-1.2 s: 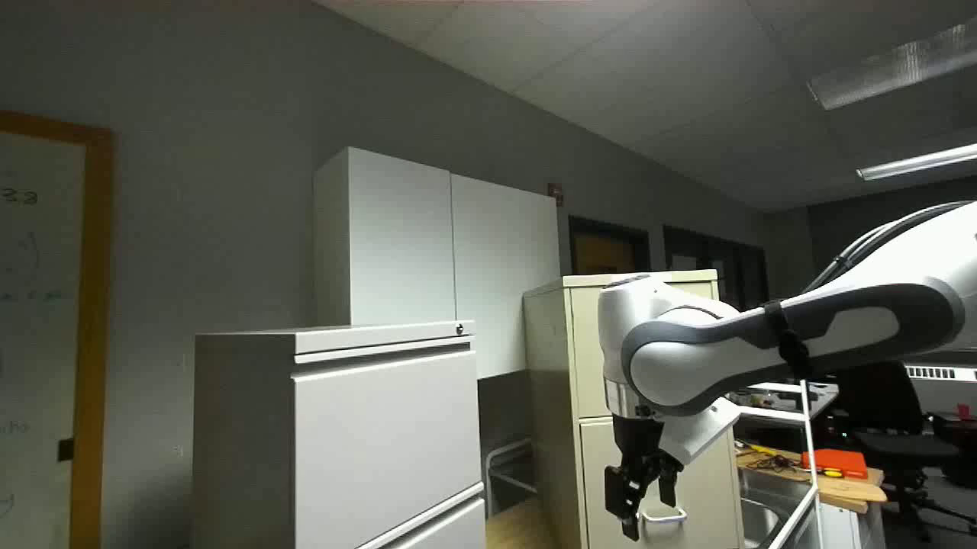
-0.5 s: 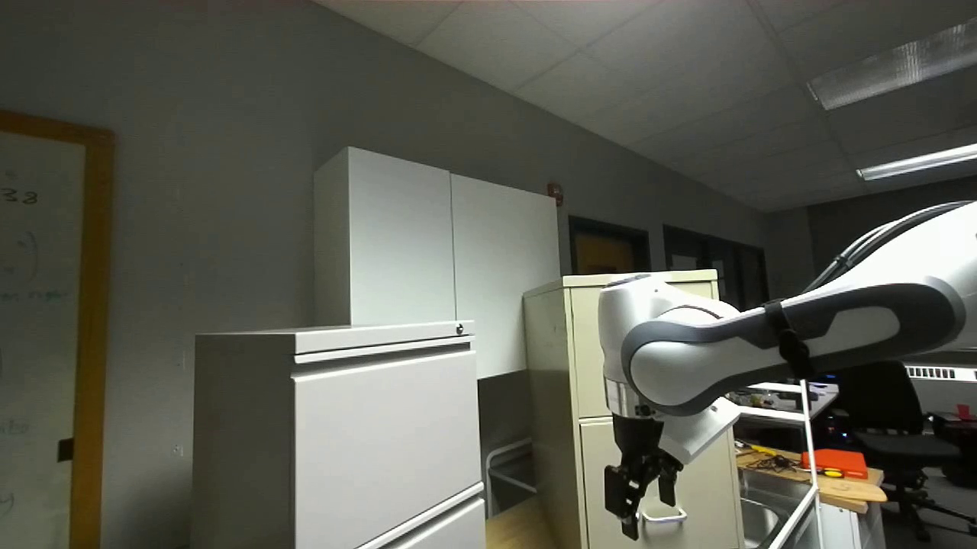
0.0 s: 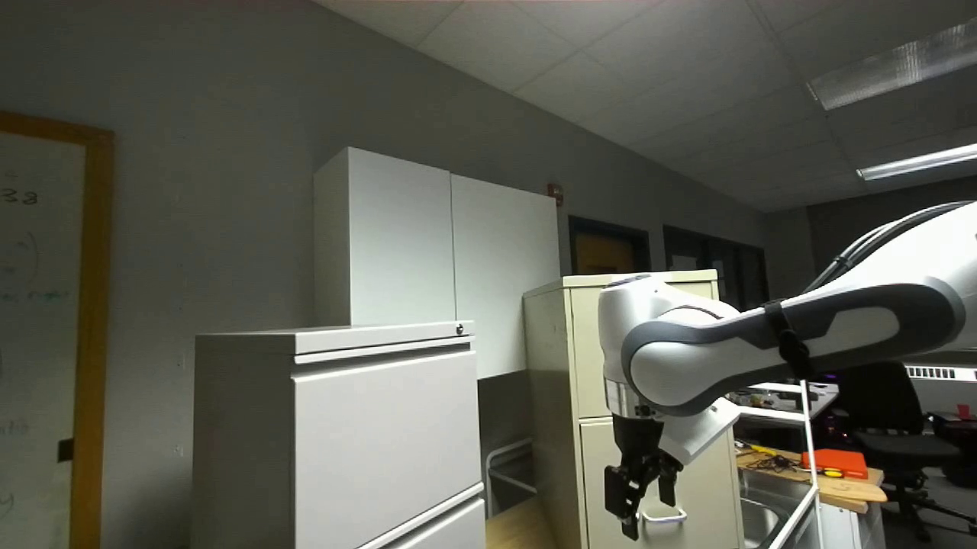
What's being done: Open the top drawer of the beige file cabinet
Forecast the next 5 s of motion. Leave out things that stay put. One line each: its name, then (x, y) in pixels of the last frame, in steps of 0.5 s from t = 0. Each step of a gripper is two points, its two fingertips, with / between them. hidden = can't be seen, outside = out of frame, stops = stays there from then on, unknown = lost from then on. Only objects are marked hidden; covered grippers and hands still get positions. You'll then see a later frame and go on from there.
gripper: (667, 501)/(634, 532) (652, 478)/(614, 504) (640, 420)/(596, 430) (655, 378)/(611, 373) (659, 373)/(620, 357) (667, 368)/(632, 345) (670, 377)/(638, 350) (675, 381)/(647, 350) (666, 383)/(642, 351) (660, 381)/(641, 354) (655, 382)/(649, 374)

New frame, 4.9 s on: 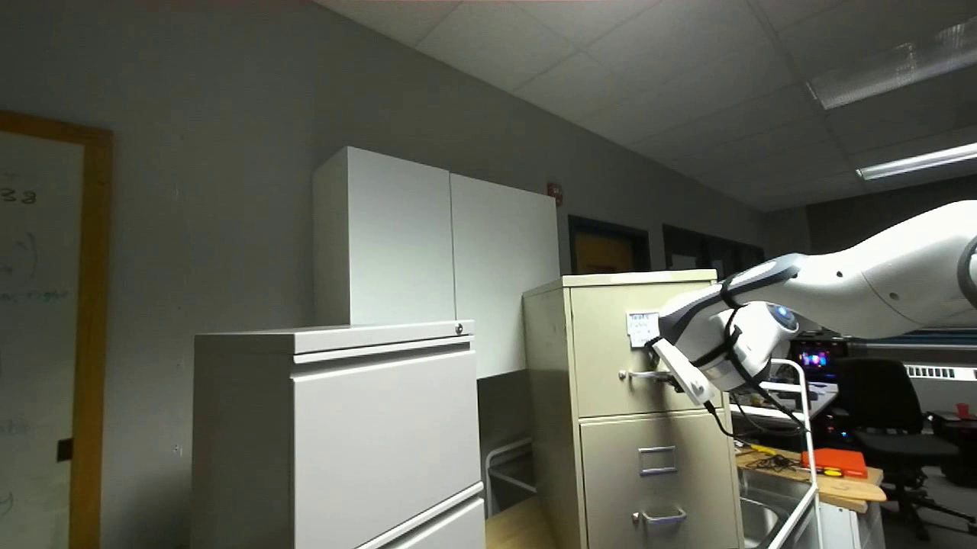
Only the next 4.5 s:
beige file cabinet drawer with paper label: (646, 349) (646, 349) (646, 349) (648, 349) (653, 351) (659, 352) (669, 355) stops
gripper: (658, 381)/(648, 368) (646, 382)/(646, 382) (634, 380)/(634, 380) (638, 381)/(638, 381) (644, 383)/(644, 383) (652, 386)/(652, 386) (664, 392)/(664, 392) stops

